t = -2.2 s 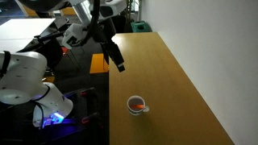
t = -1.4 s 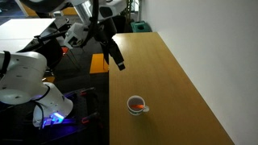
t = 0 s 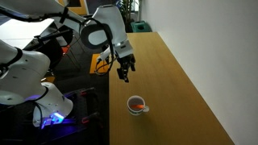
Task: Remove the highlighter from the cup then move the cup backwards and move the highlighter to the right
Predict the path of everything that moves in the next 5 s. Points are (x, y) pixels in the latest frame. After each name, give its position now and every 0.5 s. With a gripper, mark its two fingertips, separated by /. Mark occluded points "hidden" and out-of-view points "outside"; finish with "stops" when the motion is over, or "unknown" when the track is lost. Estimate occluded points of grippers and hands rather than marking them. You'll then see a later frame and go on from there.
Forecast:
gripper: (128, 81)/(134, 71) (128, 85)/(134, 75) (128, 91)/(133, 80) (132, 98)/(136, 86) (131, 103)/(135, 91) (133, 106)/(136, 95) (135, 107)/(137, 101) (135, 109)/(137, 102) (137, 107)/(139, 101) (138, 109)/(140, 102) (140, 107)/(141, 105)

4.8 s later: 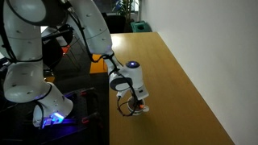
orange highlighter: (137, 106) (138, 106) (139, 104) (142, 99) (144, 94) (139, 86) (133, 78) (129, 73) (128, 74) (127, 75) (129, 80)
gripper: (139, 108)/(141, 104) (140, 107)/(141, 105) (140, 106)/(141, 103) (143, 101)/(144, 98) (148, 93)/(148, 91) (147, 82)/(147, 80) (138, 76)/(138, 74) (130, 71)/(130, 69) (127, 71)/(127, 70) (130, 75)/(130, 73) (131, 76)/(131, 73)

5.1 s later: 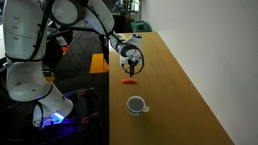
gripper: (131, 76)/(131, 73) (133, 76)/(132, 70) (136, 75)/(135, 68) (134, 75)/(137, 68) (130, 81)/(136, 74) (128, 88)/(138, 81) (131, 95)/(141, 87) (134, 98)/(142, 89) (137, 101)/(143, 91) (137, 103)/(142, 93) (138, 104)/(143, 94)

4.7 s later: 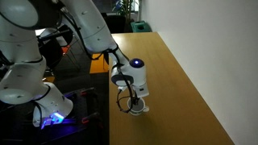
white patterned cup: (137, 106) (137, 106) (137, 106) (138, 105) (140, 105) (142, 103) (143, 101) (147, 100) (150, 99) (153, 96) (154, 93)
gripper: (137, 104)/(143, 94) (139, 104)/(144, 94) (141, 103)/(145, 95) (143, 102)/(144, 98) (144, 100)/(144, 99) (144, 98)/(145, 97) (144, 95)/(145, 94) (148, 95)/(148, 94) (151, 94)/(151, 93) (153, 91)/(153, 90) (154, 87)/(154, 87)

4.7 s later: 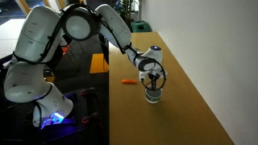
gripper: (153, 89)/(153, 89) (154, 86)/(153, 85) (153, 84)/(153, 84) (153, 86)/(153, 85) (154, 87)/(154, 87) (154, 88)/(154, 87) (156, 88)/(155, 87) (158, 88)/(156, 85) (157, 88)/(153, 83) (150, 84)/(146, 78) (140, 79)/(138, 71)

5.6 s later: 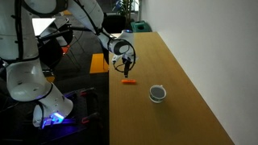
orange highlighter: (129, 81) (129, 81) (129, 81) (129, 81) (129, 81) (129, 81) (129, 81) (130, 83) (131, 85) (134, 89) (136, 92)
gripper: (127, 77)/(128, 70) (126, 77)/(127, 70) (127, 80)/(128, 74) (129, 80)/(129, 75) (131, 81)/(131, 75) (130, 82)/(131, 78) (131, 81)/(131, 79) (132, 81)/(132, 79) (133, 85)/(134, 84) (136, 92)/(137, 90) (139, 96)/(140, 94)

